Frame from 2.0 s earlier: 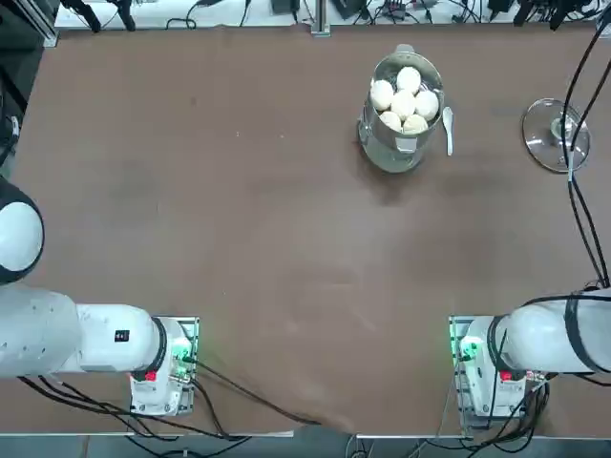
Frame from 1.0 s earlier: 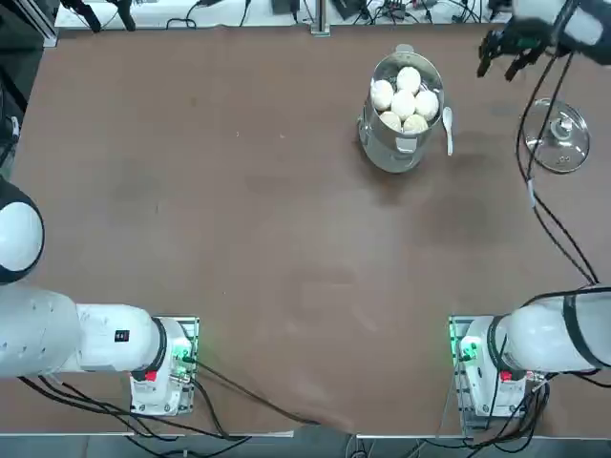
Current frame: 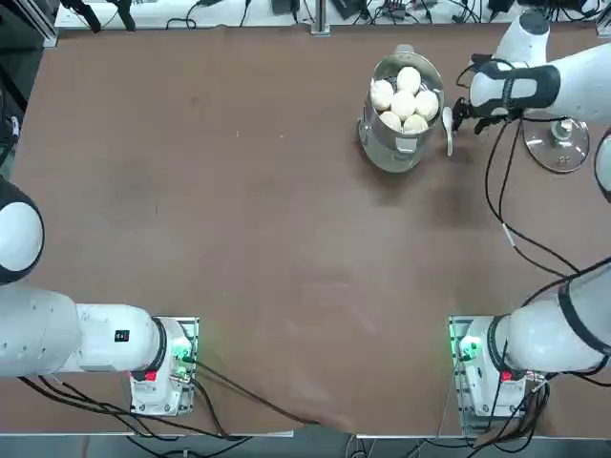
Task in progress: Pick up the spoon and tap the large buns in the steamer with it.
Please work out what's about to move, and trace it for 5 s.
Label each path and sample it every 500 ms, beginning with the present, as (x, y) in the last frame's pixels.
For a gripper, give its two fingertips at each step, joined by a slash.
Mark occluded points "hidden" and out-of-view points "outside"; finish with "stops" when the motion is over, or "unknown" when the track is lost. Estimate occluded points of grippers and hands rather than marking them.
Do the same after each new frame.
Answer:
right gripper: (454, 130)/(477, 133) (450, 135)/(472, 137) (445, 135)/(467, 138) (441, 136)/(462, 139) (439, 137)/(459, 140) (440, 139)/(458, 142) (440, 141)/(456, 144) (441, 140)/(456, 143) stops

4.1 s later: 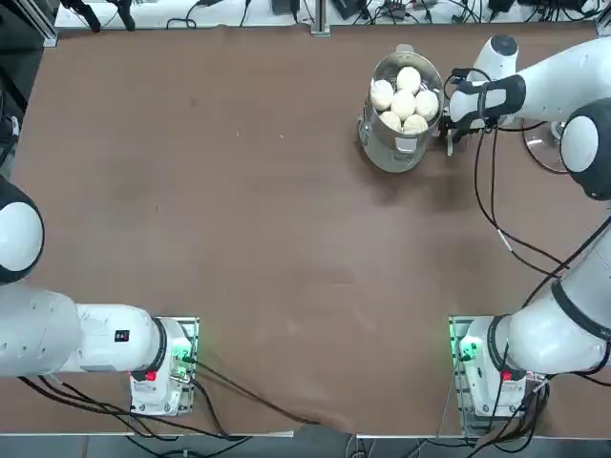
white plastic spoon: (448, 129) (449, 129) (449, 130) (450, 130) (450, 130) (453, 125) (472, 97) (480, 73) (454, 69) (423, 88) (417, 100)
right gripper: (442, 138)/(454, 141) (443, 138)/(454, 141) (445, 138)/(454, 140) (445, 137)/(453, 140) (445, 137)/(453, 140) (448, 133)/(456, 135) (464, 106)/(474, 108) (471, 84)/(481, 85) (445, 80)/(456, 81) (415, 98)/(426, 99) (408, 109)/(419, 111)

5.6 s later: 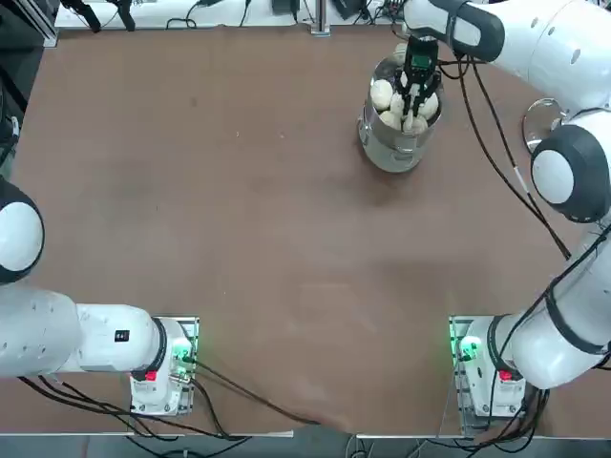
white plastic spoon: (411, 106) (415, 95) (418, 87) (417, 95) (415, 105) (413, 109) (416, 102) (420, 93) (429, 87) (439, 82) (450, 86)
right gripper: (405, 114)/(415, 115) (409, 101)/(419, 103) (411, 94)/(422, 94) (410, 102)/(420, 102) (407, 113)/(418, 113) (407, 118)/(417, 118) (411, 110)/(421, 110) (414, 100)/(424, 100) (422, 95)/(433, 94) (433, 90)/(443, 91) (444, 94)/(454, 94)

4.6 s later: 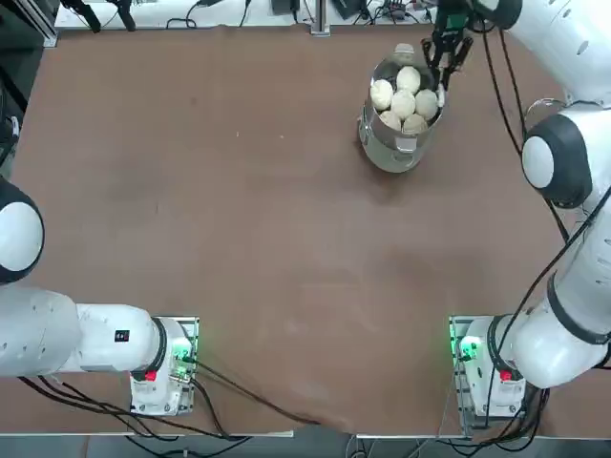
white plastic spoon: (442, 81) (453, 87) (464, 93) (475, 99) (471, 114) (467, 128) (469, 134) (466, 138) (465, 141) (462, 143) (459, 144)
right gripper: (435, 89)/(446, 90) (446, 95)/(457, 96) (458, 102)/(468, 102) (469, 109)/(479, 109) (464, 123)/(475, 123) (460, 136)/(470, 136) (462, 142)/(472, 142) (460, 147)/(469, 147) (459, 150)/(468, 149) (456, 147)/(471, 147) (453, 143)/(475, 142)

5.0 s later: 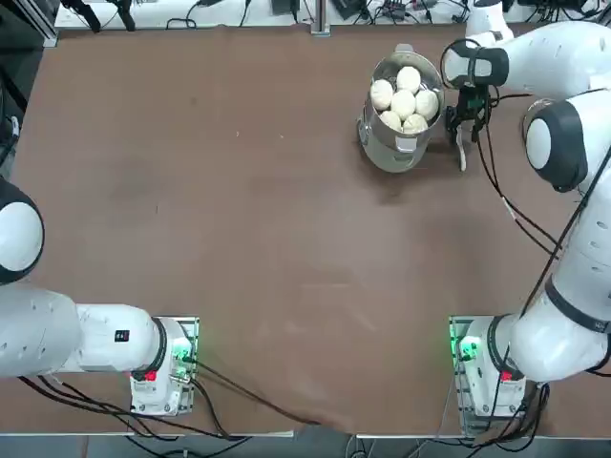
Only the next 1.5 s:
right gripper: (453, 143)/(475, 142) (464, 107)/(489, 106) (475, 70)/(503, 70) (487, 33)/(517, 34)

